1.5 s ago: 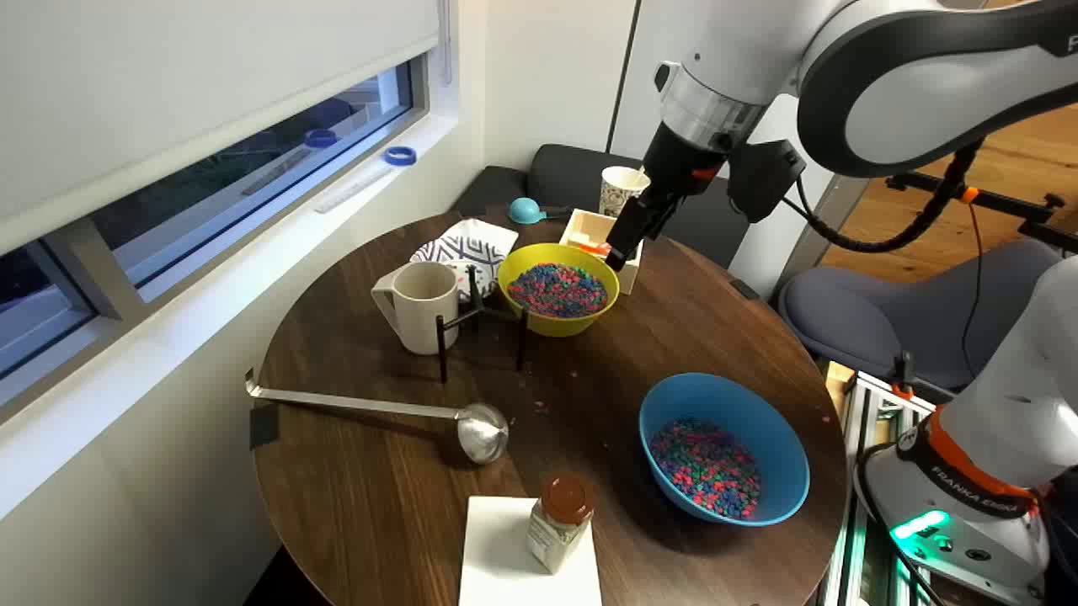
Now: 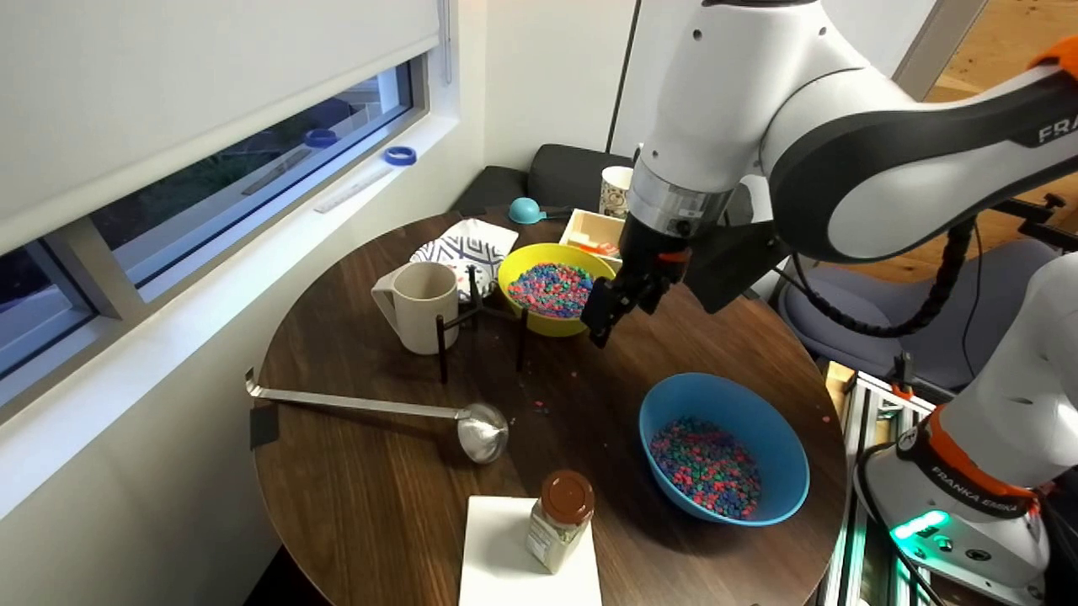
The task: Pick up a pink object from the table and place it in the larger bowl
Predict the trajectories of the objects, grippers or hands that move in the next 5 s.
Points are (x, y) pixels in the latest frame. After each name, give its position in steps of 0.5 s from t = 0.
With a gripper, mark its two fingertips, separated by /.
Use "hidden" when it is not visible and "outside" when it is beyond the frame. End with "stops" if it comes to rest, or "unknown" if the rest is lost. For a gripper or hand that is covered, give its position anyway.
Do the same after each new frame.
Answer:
small pink pebble: (573, 374) (573, 374) (573, 374) (573, 374) (573, 374) (573, 374) (570, 374) (570, 314) (569, 264) (566, 290) (566, 290)
gripper: (643, 310)/(599, 341) (621, 335)/(574, 363) (603, 352)/(558, 378) (586, 365)/(563, 378) (577, 372)/(569, 377) (578, 368)/(564, 377) (570, 373)/(566, 375) (574, 330)/(570, 332) (572, 251)/(568, 252) (588, 243)/(559, 252) (660, 249)/(621, 289)

